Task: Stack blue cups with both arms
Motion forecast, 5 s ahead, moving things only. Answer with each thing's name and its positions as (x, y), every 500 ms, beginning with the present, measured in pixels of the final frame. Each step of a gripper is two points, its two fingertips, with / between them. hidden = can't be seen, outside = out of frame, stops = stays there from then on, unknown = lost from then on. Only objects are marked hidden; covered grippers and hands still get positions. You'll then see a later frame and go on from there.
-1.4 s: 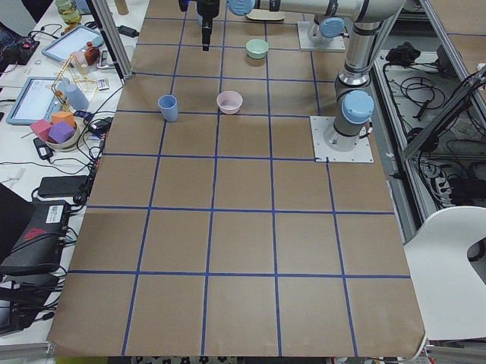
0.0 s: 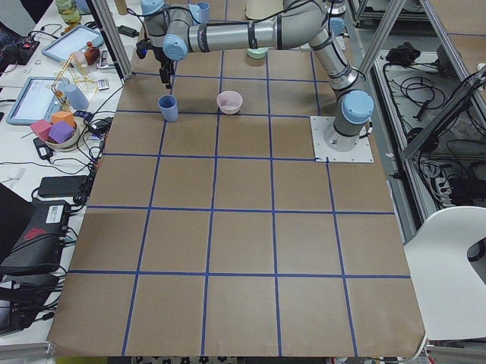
blue cup: (169, 108) (169, 109) (170, 105) (176, 90) (198, 74) (209, 66) stops
robot's left gripper: (170, 90)/(173, 77) (170, 99)/(173, 91) (171, 99)/(171, 98) (178, 74)/(178, 74) (201, 56)/(201, 56) (211, 59)/(211, 58) (209, 55)/(209, 47) (218, 39)/(217, 26) (221, 45)/(221, 30) (223, 55)/(224, 40) (224, 55)/(225, 40)

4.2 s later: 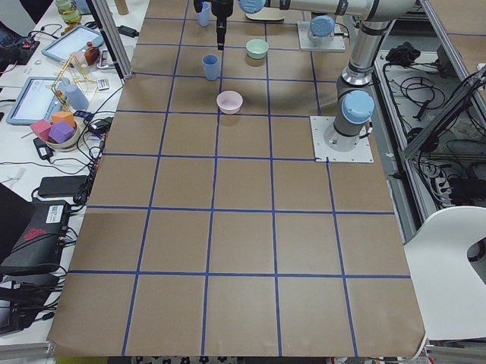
robot's right gripper: outside outside outside outside (206, 1)/outside (206, 6)/outside (206, 8)/(209, 3) (206, 3)/(206, 3) outside (206, 1)/(206, 0) (210, 11)/(211, 10)

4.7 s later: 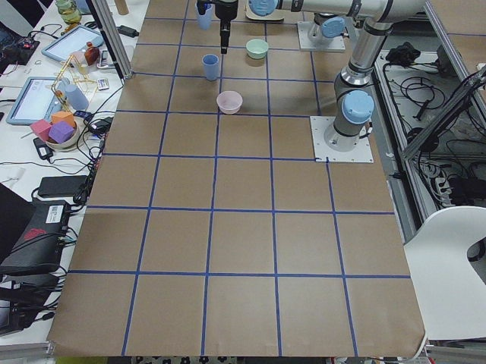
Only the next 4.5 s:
blue cup: (204, 16) (207, 21) (210, 25) (213, 30) (210, 40) (209, 47) (209, 52) (209, 55) stops
robot's right gripper: (208, 7)/(208, 7) (213, 12)/(213, 12) (217, 18)/(217, 18) (218, 24)/(218, 24) (213, 34)/(213, 34) (213, 40)/(213, 39) (213, 43)/(213, 42) (211, 46)/(213, 41) (204, 21)/(206, 10) outside

